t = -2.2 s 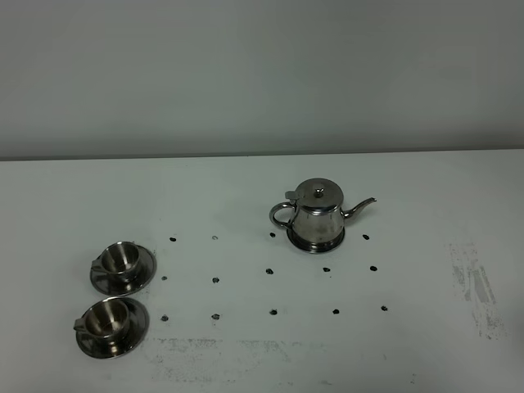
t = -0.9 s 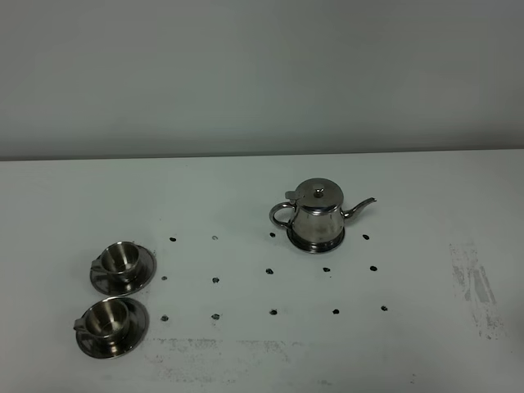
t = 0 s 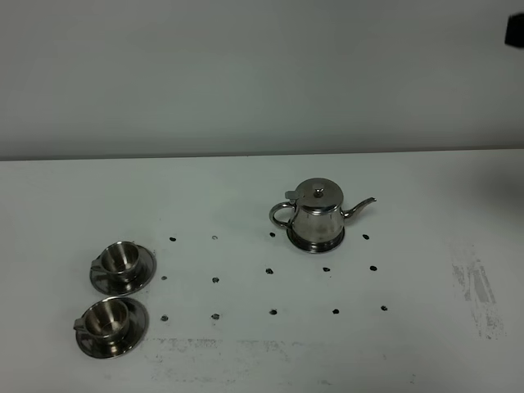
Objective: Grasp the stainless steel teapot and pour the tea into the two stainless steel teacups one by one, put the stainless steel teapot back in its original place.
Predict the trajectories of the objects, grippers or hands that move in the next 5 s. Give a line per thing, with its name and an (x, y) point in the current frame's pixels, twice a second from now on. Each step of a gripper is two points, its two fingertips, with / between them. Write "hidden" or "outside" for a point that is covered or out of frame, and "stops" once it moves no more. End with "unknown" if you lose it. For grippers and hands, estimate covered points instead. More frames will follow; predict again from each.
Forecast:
right gripper: outside (394, 38)/(407, 20) (337, 54)/(352, 34) (279, 106)/(289, 88) (262, 149)/(266, 131) (253, 182)/(253, 162) (254, 197)/(254, 175) (261, 203)/(261, 182) (265, 211)/(266, 189) (260, 222)/(261, 199) (253, 233)/(254, 209)

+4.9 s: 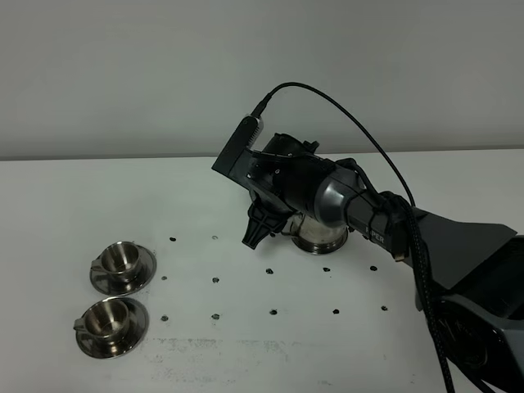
right gripper: (255, 231)/(255, 207) (249, 238)/(251, 215) (244, 245)/(249, 223) (240, 242)/(250, 223) (248, 242)/(258, 223) (261, 249)/(273, 230) (266, 258)/(282, 238) (272, 263)/(291, 244) (278, 267)/(299, 248) (280, 269)/(303, 251) (280, 269)/(303, 251)

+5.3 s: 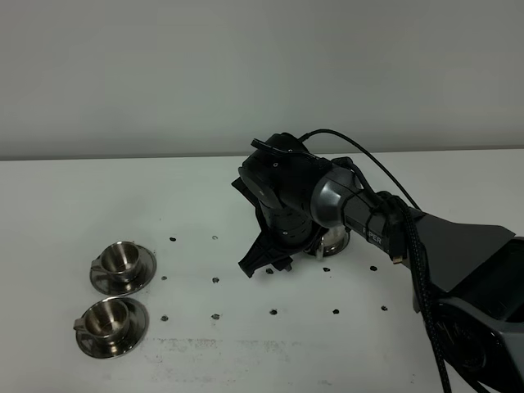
right gripper: (280, 269)/(303, 251) (280, 269)/(303, 251) (229, 250)/(258, 233) (231, 241)/(262, 225) (254, 250)/(282, 235) (271, 262)/(297, 247) (279, 263)/(303, 250) (281, 262)/(305, 249) (248, 272)/(274, 259) (259, 153)/(287, 144) (358, 150)/(389, 145)

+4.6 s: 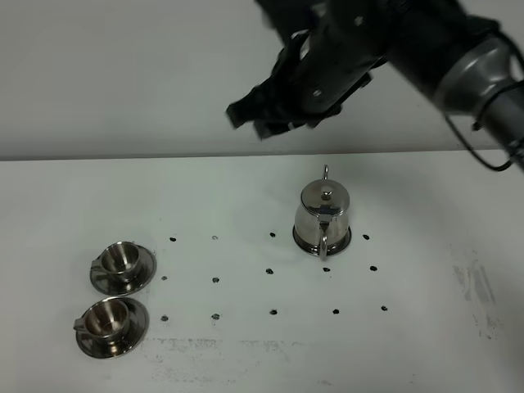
right gripper: (261, 138)/(289, 129) (366, 152)/(398, 148) (357, 187)/(387, 191) (361, 213)/(391, 213) (328, 218)/(354, 221) (323, 225)/(346, 229) (322, 230)/(342, 232) (316, 227)/(339, 228) (314, 235)/(352, 237) (308, 234)/(354, 238) (306, 235)/(350, 241)

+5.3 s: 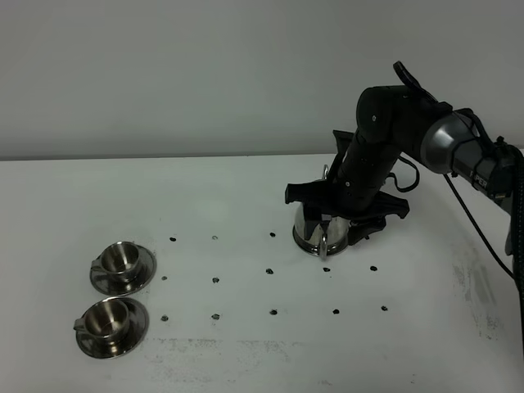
right gripper: (306, 239)/(350, 244) (312, 250)/(355, 254) (324, 248)/(366, 249) (303, 229)/(346, 230) (300, 231)/(343, 229) (303, 236)/(346, 235) (309, 242)/(351, 242) (314, 242)/(357, 240) (316, 241)/(359, 240) (323, 239)/(365, 237) (319, 234)/(363, 232)

